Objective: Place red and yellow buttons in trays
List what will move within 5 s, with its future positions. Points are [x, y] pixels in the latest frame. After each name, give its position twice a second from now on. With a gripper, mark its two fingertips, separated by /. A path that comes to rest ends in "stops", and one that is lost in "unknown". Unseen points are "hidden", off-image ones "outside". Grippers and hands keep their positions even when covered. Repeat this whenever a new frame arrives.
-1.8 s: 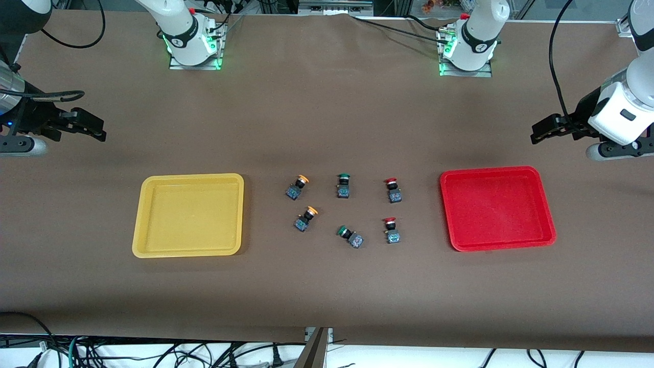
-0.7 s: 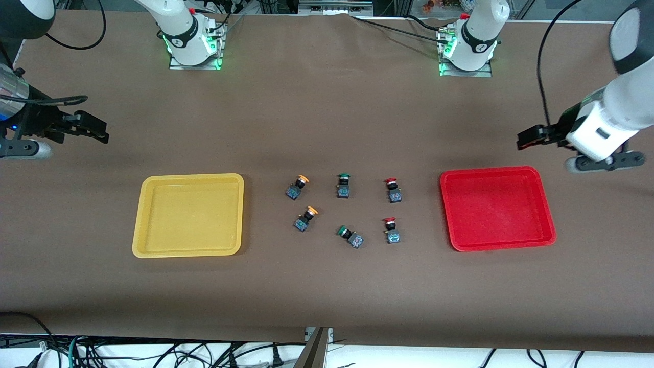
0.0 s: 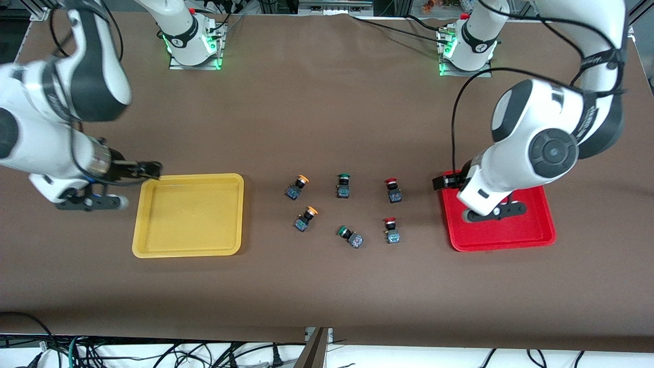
yellow push button: [296, 187] [296, 187] [296, 187] [295, 188] [294, 189] [290, 190] [246, 195] [201, 200] [161, 204] stops
red push button: [391, 231] [391, 231] [391, 231] [393, 230] [395, 229] [398, 228] [423, 221] [449, 214] [472, 208] stops
robot's left gripper: [440, 184]/[473, 179] [401, 210]/[431, 207] [388, 220]/[416, 217] [377, 234]/[403, 230] [383, 236]/[396, 234] [394, 230]/[406, 227] [444, 213]/[457, 210] [467, 212]/[478, 210] [463, 211]/[476, 208] [454, 216]/[480, 214] [398, 196]/[425, 193]
robot's right gripper: [119, 175]/[154, 175] [200, 197]/[229, 206] [258, 196]/[282, 209] [278, 190]/[300, 204] [284, 192]/[298, 201] [278, 201]/[288, 206] [199, 214]/[211, 217] [162, 212]/[174, 213] [155, 214]/[167, 215] [153, 219]/[177, 220] [207, 214]/[234, 223]

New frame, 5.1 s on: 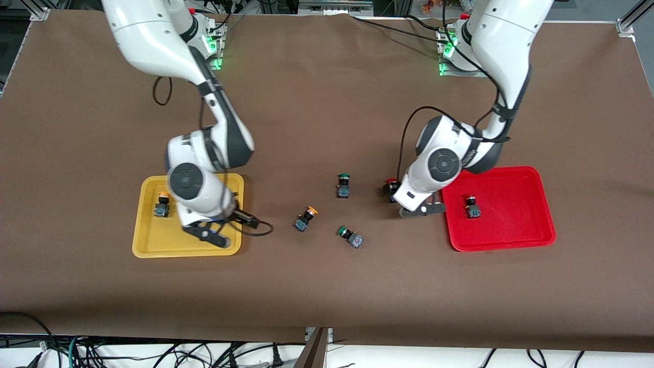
yellow push button: [306, 219] [306, 219] [306, 219] [292, 221] [249, 219] [214, 211] [206, 206] stops
red push button: [393, 191] [393, 191] [393, 191] [458, 198] [504, 204] [504, 206] [498, 206] stops
robot's left gripper: [390, 191]/[417, 188] [385, 191]/[409, 187] [391, 194]/[402, 192] [443, 195]/[455, 193] [508, 200]/[520, 199] [491, 205]/[503, 203] [508, 203]/[534, 201] [562, 157]/[598, 156] [553, 137]/[593, 139] [553, 122]/[593, 123] [553, 123]/[593, 124]
robot's right gripper: [225, 214]/[250, 225] [274, 218]/[297, 232] [292, 216]/[313, 229] [296, 221]/[306, 227] [238, 225]/[251, 229] [197, 216]/[210, 217] [198, 208]/[211, 209] [167, 213]/[198, 215] [115, 194]/[152, 193] [83, 164]/[121, 161] [58, 123]/[99, 120]

